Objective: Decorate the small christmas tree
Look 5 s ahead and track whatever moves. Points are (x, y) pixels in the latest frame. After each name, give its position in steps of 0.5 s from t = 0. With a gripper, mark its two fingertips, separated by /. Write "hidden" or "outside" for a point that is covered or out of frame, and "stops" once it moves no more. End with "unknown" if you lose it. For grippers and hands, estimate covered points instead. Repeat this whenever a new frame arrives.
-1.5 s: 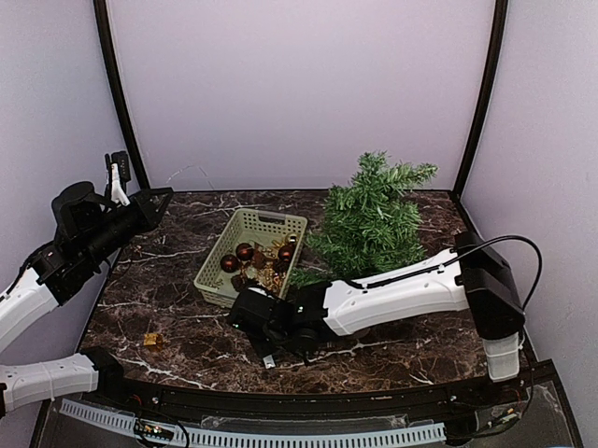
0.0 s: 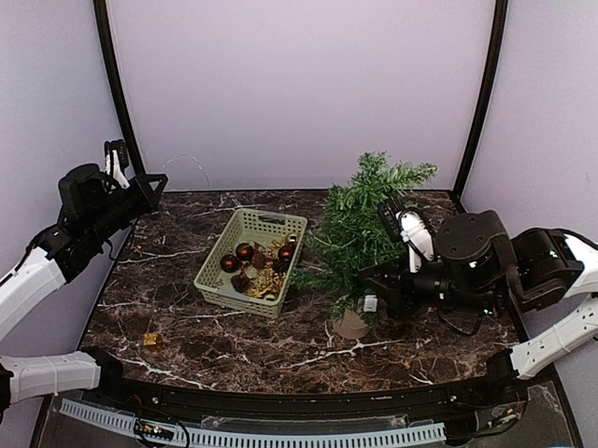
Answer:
wire string lights with white battery box: (271, 231) (279, 231) (287, 232) (295, 233) (289, 234) (282, 235) (275, 241) (265, 254) (262, 252) (271, 252) (287, 259)
left gripper: (166, 175)/(167, 178) (158, 179)/(159, 182) (150, 184)/(151, 186) (142, 188)/(143, 190) (133, 192)/(134, 194) (123, 196)/(125, 199) (123, 206)/(125, 209) (157, 213)/(157, 216) (166, 217)/(166, 220) (173, 219)/(177, 227) (190, 219)/(202, 236)
right gripper: (358, 274)/(358, 278) (370, 280)/(370, 283) (382, 285)/(382, 288) (394, 290)/(394, 293) (396, 287)/(396, 289) (397, 283)/(397, 286) (389, 283)/(389, 287) (346, 285)/(346, 289) (333, 277)/(333, 281) (336, 271)/(336, 275) (339, 271)/(339, 275)

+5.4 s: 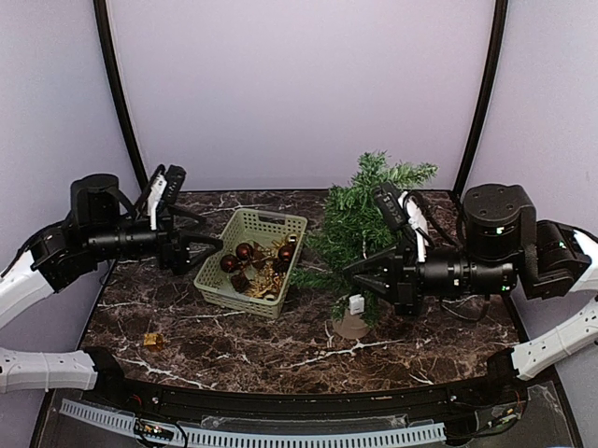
wire string lights with white battery box: (301, 266) (314, 270) (325, 273) (326, 273) (315, 265) (308, 263) (300, 260) (300, 278) (314, 286) (327, 284) (322, 282)
left gripper: (206, 219)/(223, 245) (249, 220)/(263, 240) (286, 223)/(295, 236) (292, 226)/(292, 230) (259, 209)/(259, 212) (240, 216)/(240, 218) (214, 226)/(214, 229) (217, 247)/(217, 250) (249, 260)/(249, 263) (262, 260)/(262, 263) (267, 253)/(267, 256)
right gripper: (343, 271)/(343, 274) (341, 272)/(341, 276) (340, 274)/(340, 277) (339, 275)/(339, 279) (336, 279)/(336, 283) (334, 288)/(334, 292) (342, 294)/(342, 297) (359, 311)/(359, 315) (378, 311)/(379, 315) (389, 298)/(390, 302) (389, 293)/(390, 297)

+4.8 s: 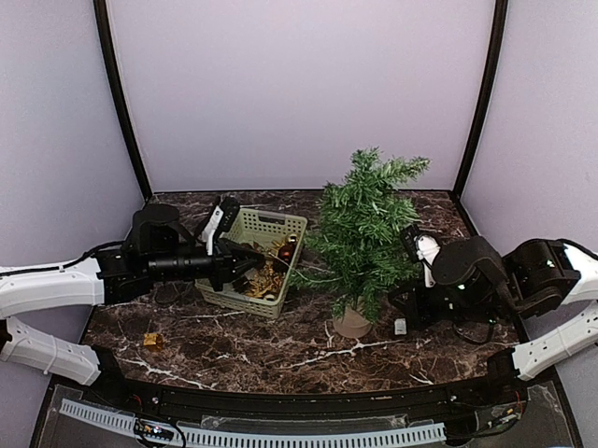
wire string lights with white battery box: (327, 284) (314, 278) (312, 268) (314, 264) (314, 257) (314, 260) (314, 275) (311, 277) (308, 281) (307, 282) (304, 271)
left gripper: (265, 257)/(265, 259) (269, 247)/(269, 250) (268, 222)/(268, 224) (271, 212)/(271, 215) (283, 202)/(283, 205) (286, 204)/(290, 211) (269, 225)/(282, 239) (252, 240)/(259, 249) (238, 256)/(239, 259) (246, 261)/(246, 264) (250, 221)/(250, 224)
right gripper: (388, 296)/(389, 300) (391, 289)/(391, 293) (402, 264)/(404, 268) (396, 206)/(397, 210) (376, 143)/(377, 148) (368, 112)/(368, 116) (374, 113)/(374, 117) (371, 120)/(371, 124) (369, 127)/(369, 131) stops

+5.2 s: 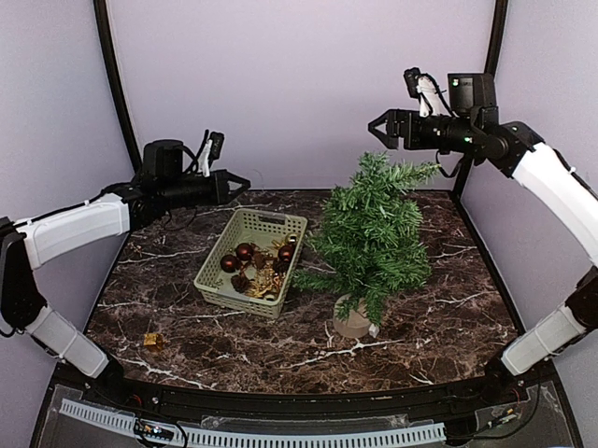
wire string lights with white battery box: (301, 261) (305, 241) (307, 233) (310, 232) (310, 232) (312, 226) (314, 221) (318, 222) (326, 225) (334, 228) (339, 228)
left gripper: (250, 182)/(250, 185) (280, 143)/(280, 147) (298, 133)/(298, 136) (318, 134)/(318, 138) (324, 140)/(324, 143) (311, 168)/(311, 172) (298, 197)/(298, 201) (284, 224)/(284, 228) (290, 246)/(290, 250) (304, 241)/(304, 245) (304, 226)/(304, 230)
right gripper: (368, 125)/(368, 129) (361, 129)/(361, 134) (338, 126)/(337, 131) (330, 126)/(324, 135) (327, 132)/(327, 135) (333, 123)/(333, 127) (338, 115)/(338, 119) (347, 109)/(347, 113) (356, 111)/(356, 115) (368, 116)/(368, 119) (385, 130)/(385, 134)

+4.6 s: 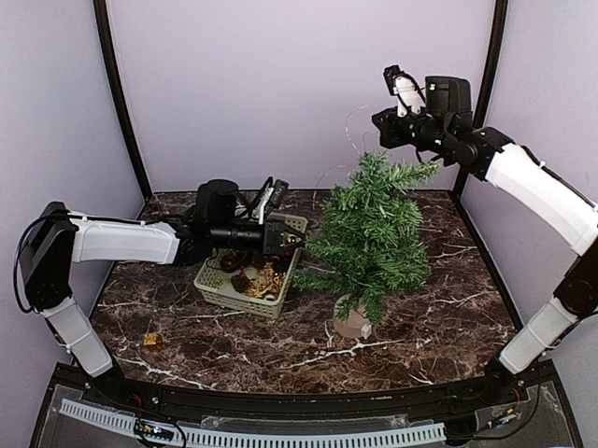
wire string lights with white battery box: (336, 229) (339, 228) (343, 226) (346, 231) (350, 240) (353, 245) (355, 253) (361, 259) (368, 264) (375, 269) (382, 274)
left gripper: (307, 237)/(307, 241) (302, 222)/(302, 226) (297, 208)/(297, 211) (292, 196)/(301, 204) (287, 185)/(311, 203) (297, 186)/(317, 203) (304, 218)/(306, 222) (302, 214)/(309, 223) (299, 209)/(313, 222) (307, 214)/(327, 233) (390, 287)/(411, 317)
right gripper: (372, 117)/(372, 120) (390, 136)/(390, 139) (409, 154)/(409, 158) (416, 173)/(416, 177) (415, 191)/(415, 194) (409, 199)/(409, 203) (407, 214)/(407, 218) (421, 221)/(421, 225) (436, 228)/(436, 231) (448, 235)/(448, 239) (441, 252)/(442, 256)

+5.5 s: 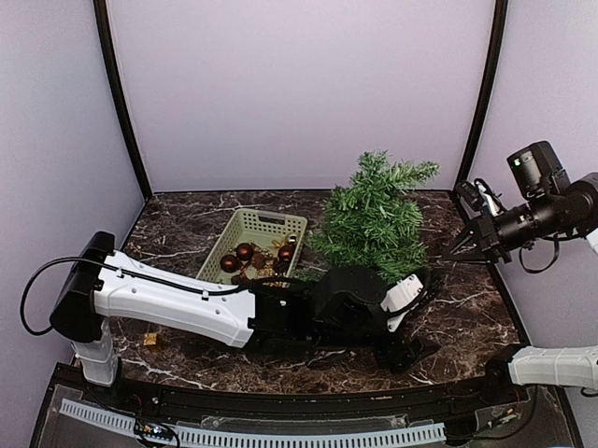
wire string lights with white battery box: (392, 278) (392, 282) (392, 283) (390, 287) (380, 296) (357, 299) (336, 290) (333, 286) (331, 282) (329, 278) (333, 275)
left gripper: (422, 338)/(440, 347) (411, 349)/(423, 356) (409, 346)/(416, 350) (402, 345)/(404, 349) (381, 346)/(382, 350) (336, 324)/(336, 328) (296, 296)/(296, 299) (283, 284)/(283, 288) (270, 273)/(270, 276) (261, 267)/(261, 271) (270, 249)/(270, 252)
right gripper: (446, 253)/(447, 257) (448, 250)/(448, 254) (448, 250)/(449, 254) (448, 250)/(449, 254) (445, 254)/(446, 257) (438, 265)/(439, 269) (429, 271)/(430, 274) (424, 271)/(425, 274) (420, 271)/(421, 274) (424, 268)/(425, 271) (455, 243)/(456, 251)

